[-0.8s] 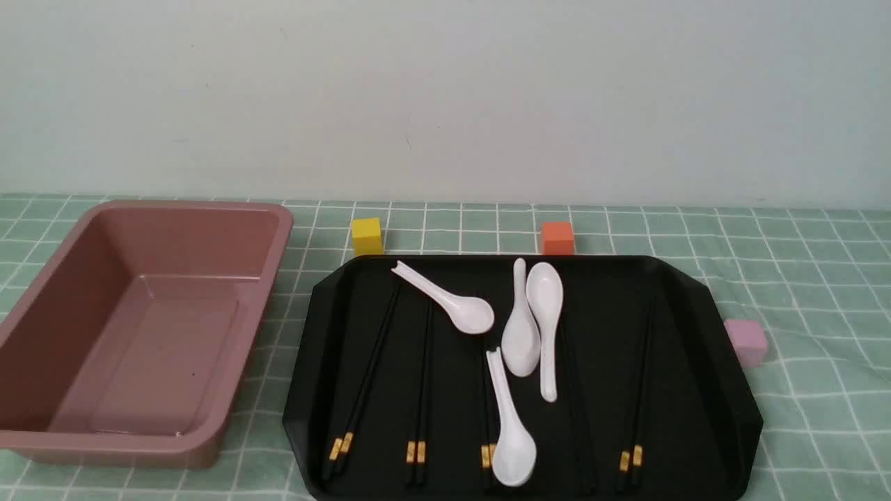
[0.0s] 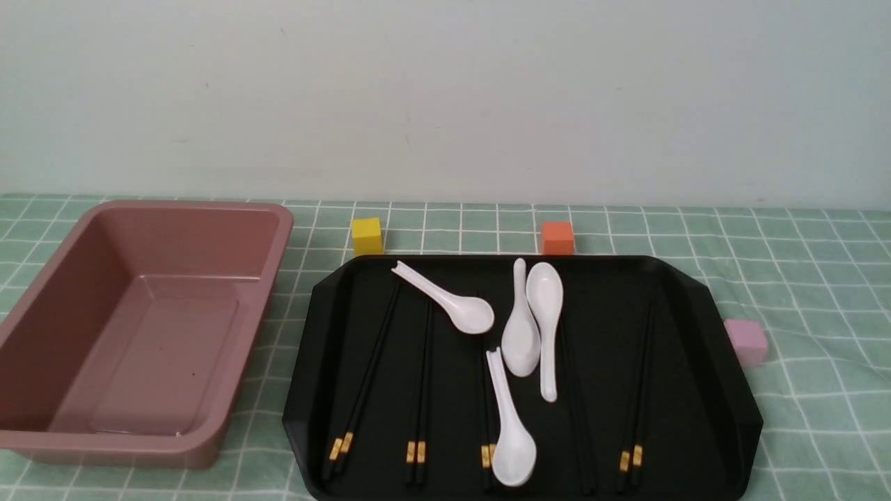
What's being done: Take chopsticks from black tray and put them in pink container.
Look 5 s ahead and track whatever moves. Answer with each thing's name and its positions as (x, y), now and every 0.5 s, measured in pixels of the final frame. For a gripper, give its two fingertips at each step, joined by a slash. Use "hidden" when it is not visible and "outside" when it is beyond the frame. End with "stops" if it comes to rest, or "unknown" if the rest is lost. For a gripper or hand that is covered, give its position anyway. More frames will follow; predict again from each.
pair of black chopsticks with gold bands: (365, 379) (365, 379) (365, 379) (365, 379) (365, 379) (365, 379) (365, 379) (365, 379) (365, 379) (368, 347) (372, 315)
robot's left gripper: outside outside (53, 487)/(48, 464) outside (184, 350)/(184, 350) (365, 386)/(366, 386) (385, 351)/(423, 358) (381, 348)/(422, 357) (361, 354)/(401, 359) (385, 365)/(396, 366) (374, 267)/(388, 265)

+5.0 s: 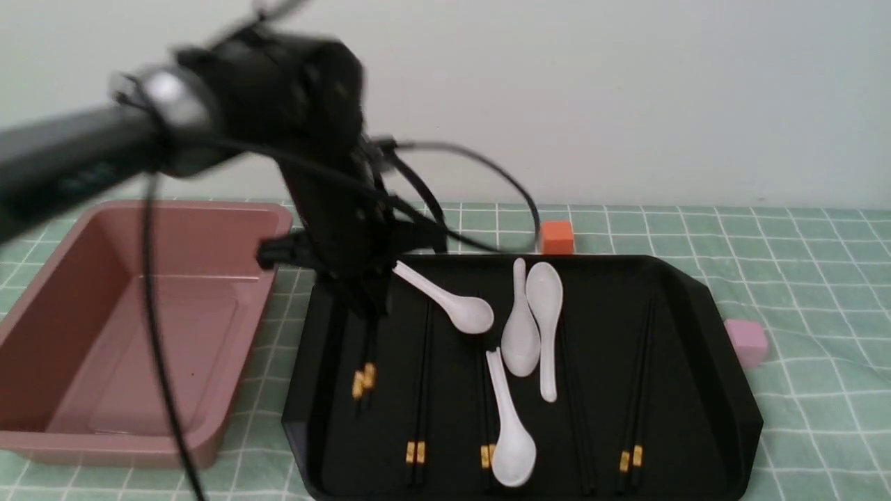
pair of black chopsticks with gold bands: (372, 315) (111, 294) (154, 360) stops
robot's left gripper: (374, 267)/(388, 265) (119, 243)/(133, 239) (120, 274)/(158, 263) (58, 257)/(60, 257) (37, 392)/(37, 392) outside outside outside stops

